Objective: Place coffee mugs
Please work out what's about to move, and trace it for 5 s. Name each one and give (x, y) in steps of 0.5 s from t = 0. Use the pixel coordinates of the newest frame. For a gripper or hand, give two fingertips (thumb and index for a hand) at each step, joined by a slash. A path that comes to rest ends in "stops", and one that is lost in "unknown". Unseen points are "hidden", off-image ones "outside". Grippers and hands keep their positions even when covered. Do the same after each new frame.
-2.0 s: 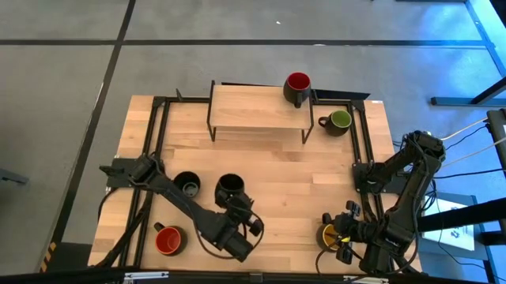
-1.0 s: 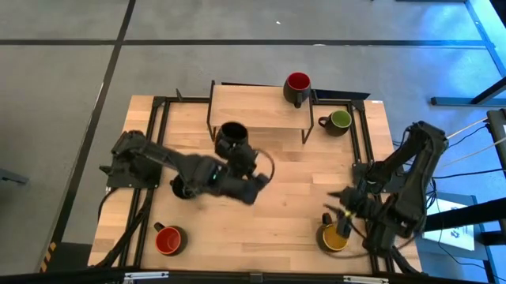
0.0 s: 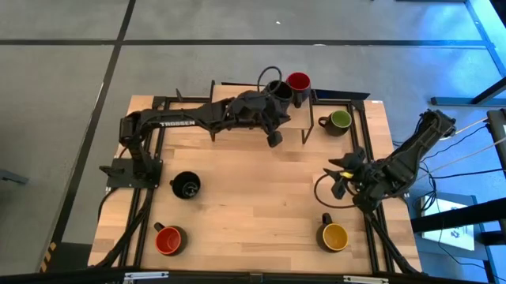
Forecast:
black mug with black interior: (277, 95) (270, 89) (270, 85) (270, 84) (270, 86) (270, 87) (270, 87) (270, 86) stops
human hand: outside outside outside outside outside outside (239, 270)/(248, 277) (233, 272)/(243, 278) (224, 275)/(234, 281) (217, 276)/(228, 281) (210, 276)/(223, 282)
robot's left gripper: (290, 118)/(290, 119) (282, 105)/(282, 105) (278, 101)/(278, 101) (277, 102)/(277, 103) (278, 102)/(278, 103) (279, 103)/(279, 106) (275, 102)/(276, 107) (270, 100)/(272, 105) (262, 98)/(264, 103) (255, 95)/(257, 100) (253, 95)/(256, 100)

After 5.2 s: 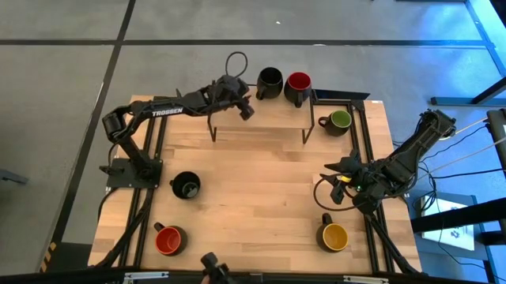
human hand: (208, 275)/(221, 282) (215, 277)/(227, 282) outside outside (216, 261)/(231, 267) (218, 268)/(232, 273) (213, 274)/(227, 279) outside outside outside outside
robot's left gripper: (247, 91)/(251, 95) (255, 91)/(258, 96) (258, 96)/(261, 101) (243, 81)/(246, 86) (253, 79)/(256, 84) (256, 84)/(259, 88) (257, 90)/(260, 95) (255, 148)/(255, 155) (258, 191)/(259, 197) (260, 221)/(261, 227) (261, 223)/(263, 229)
robot's right gripper: (320, 175)/(324, 167) (321, 177)/(324, 169) (321, 177)/(325, 170) (321, 180)/(325, 172) (321, 180)/(325, 172) (321, 179)/(325, 172) (321, 179)/(325, 171) (316, 185)/(319, 177) (324, 232)/(324, 224) (345, 242)/(346, 234) (341, 230)/(345, 223)

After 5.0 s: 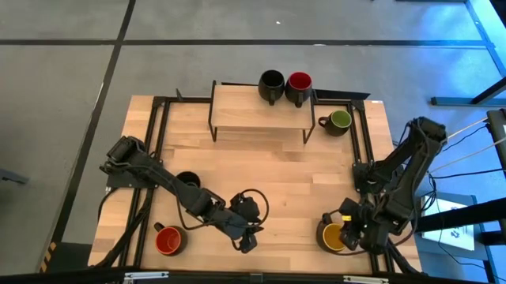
black mug with yellow interior: (331, 235) (331, 237) (330, 239) (308, 225) (297, 212) (296, 209) stops
robot's left gripper: (261, 223)/(263, 229) (262, 219)/(264, 225) (264, 204)/(264, 211) (253, 198)/(252, 205) (248, 208)/(246, 214) (248, 207)/(247, 213) (250, 207)/(248, 213) (250, 207)/(248, 213) (252, 203)/(251, 210) (263, 203)/(262, 209) (276, 202)/(275, 208)
robot's right gripper: (341, 230)/(345, 223) (339, 228)/(342, 224) (339, 226)/(340, 226) (313, 210)/(313, 210) (296, 197)/(296, 197) (293, 197)/(293, 197) (291, 197)/(290, 195) (288, 199)/(287, 195) (285, 201)/(283, 191) (306, 216)/(308, 206) (324, 228)/(326, 218)

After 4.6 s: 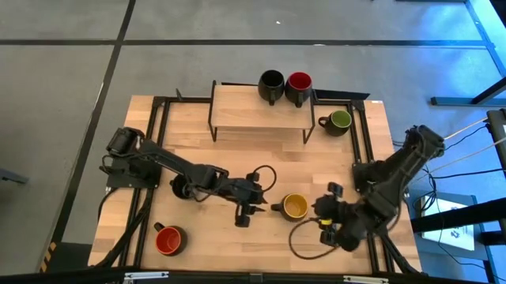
black mug with yellow interior: (293, 207) (293, 207) (293, 207) (292, 205) (294, 194) (271, 146) (248, 97) (243, 89) stops
robot's left gripper: (267, 204)/(265, 211) (276, 203)/(276, 210) (277, 203)/(277, 209) (278, 204)/(278, 207) (279, 196)/(280, 199) (257, 146)/(259, 149) (242, 109)/(245, 111) (237, 97)/(240, 97) (240, 95)/(243, 96) (242, 94)/(245, 95) (239, 98)/(242, 99)
robot's right gripper: (310, 218)/(312, 208) (327, 230)/(329, 220) (330, 232)/(332, 222) (330, 231)/(332, 222) (328, 229)/(330, 219) (329, 225)/(331, 215) stops

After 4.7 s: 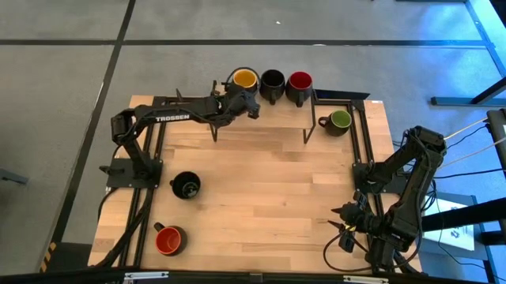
robot's left gripper: (240, 97)/(243, 98) (240, 96)/(243, 98) (240, 96)/(243, 98) (241, 97)/(244, 99) (241, 99)/(245, 100) (242, 100)/(246, 101) (240, 100)/(247, 103) (242, 102)/(249, 106) (241, 100)/(248, 104) (250, 132)/(253, 139) (237, 148)/(239, 156)
robot's right gripper: (328, 221)/(332, 212) (328, 221)/(332, 212) (328, 222)/(331, 212) (328, 221)/(331, 212) (328, 221)/(331, 212) (327, 221)/(330, 212) (327, 222)/(330, 213) (327, 223)/(330, 213) (326, 224)/(330, 215) (326, 218)/(329, 209) (330, 166)/(336, 160)

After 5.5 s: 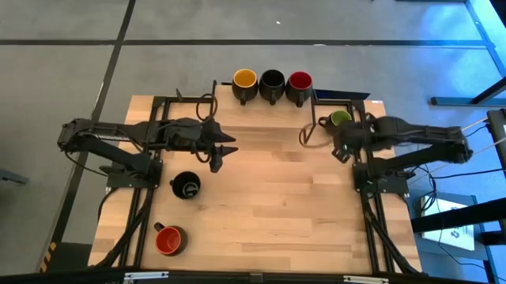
black mug with green interior: (337, 123) (337, 123) (337, 123) (337, 123) (337, 123) (337, 123) (341, 120) (334, 136) (318, 163) (308, 185) (307, 197)
robot's right gripper: (342, 139)/(348, 132) (338, 129)/(343, 122) (337, 128)/(343, 120) (333, 132)/(339, 122) (335, 138)/(339, 128) (337, 136)/(338, 135) (340, 136)/(340, 136) (340, 141)/(340, 141) (326, 171)/(326, 171) (319, 195)/(319, 195) (319, 201)/(319, 201)

